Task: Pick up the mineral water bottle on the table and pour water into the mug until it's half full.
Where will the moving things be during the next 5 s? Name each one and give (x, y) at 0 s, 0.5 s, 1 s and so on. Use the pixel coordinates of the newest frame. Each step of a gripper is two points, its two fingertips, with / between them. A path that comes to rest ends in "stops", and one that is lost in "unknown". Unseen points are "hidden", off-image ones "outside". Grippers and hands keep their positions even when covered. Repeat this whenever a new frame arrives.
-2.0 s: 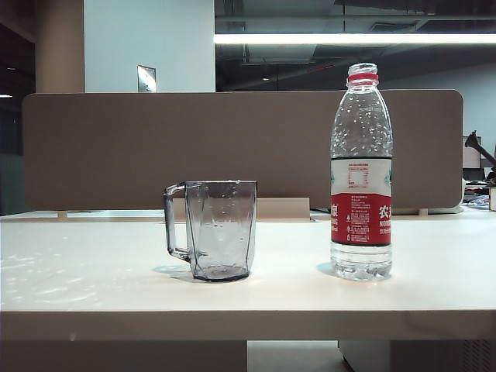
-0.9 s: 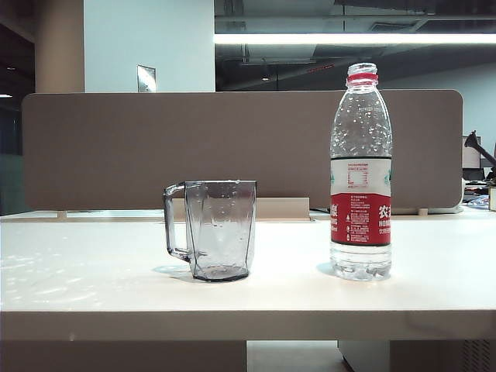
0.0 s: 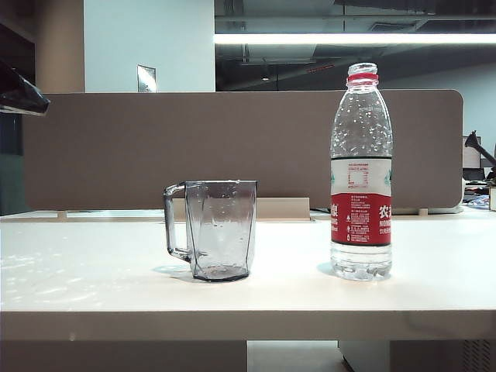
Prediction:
robot's right gripper: outside outside outside outside outside outside outside outside (419, 63)/(420, 63) (445, 130)/(447, 131) outside

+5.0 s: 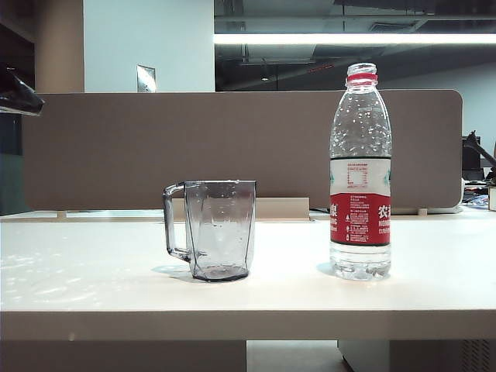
robot's right gripper: outside outside outside outside (461, 262)/(463, 262) (435, 185)/(442, 188) (403, 196)/(444, 201) (378, 204)/(437, 211) (341, 219)/(393, 224) (317, 209)/(366, 215) (333, 215)/(357, 217)

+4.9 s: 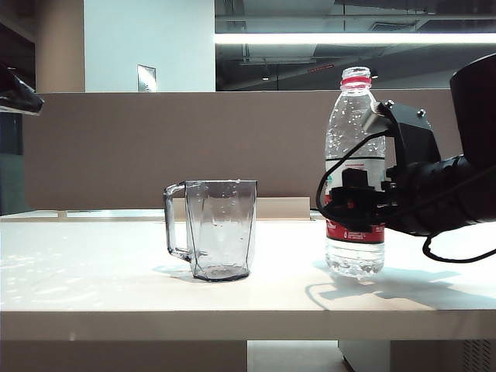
clear water bottle with red label: (355, 175) (350, 172) (349, 162) (347, 161) (338, 145) (330, 147) (327, 138) (328, 139) (329, 140) (328, 133) (327, 131)
robot's right gripper: (328, 215)/(362, 218) (334, 215)/(358, 212) (357, 199)/(372, 181) (369, 198)/(377, 173) (360, 179)/(364, 154) (353, 175)/(353, 149) (349, 153)/(347, 127) (354, 155)/(348, 129) (355, 154)/(348, 128) (353, 145)/(346, 119) (353, 146)/(348, 119)

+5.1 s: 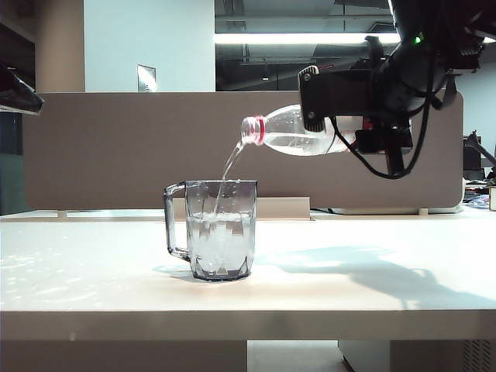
clear water bottle with red label: (327, 130) (313, 136) (318, 154) (339, 176) (342, 175) (346, 175) stops
robot's right gripper: (353, 148)/(349, 122) (308, 156)/(327, 148) (295, 188)/(318, 192) (315, 212)/(339, 217) (318, 227)/(364, 234) (331, 243)/(382, 248) (371, 221)/(416, 225) (410, 201)/(411, 201) (437, 207)/(437, 207) outside outside

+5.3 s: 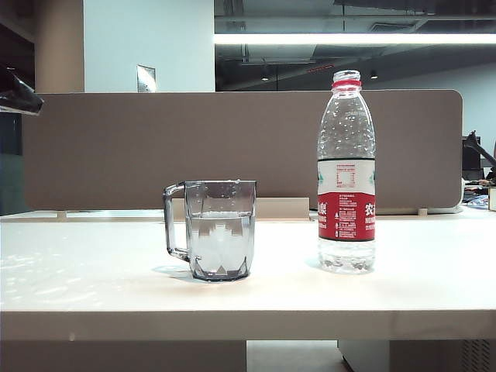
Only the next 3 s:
robot's left gripper: (39, 108)/(39, 108) (39, 109)/(39, 109) (39, 109)/(39, 109) (38, 106)/(38, 106) outside outside outside

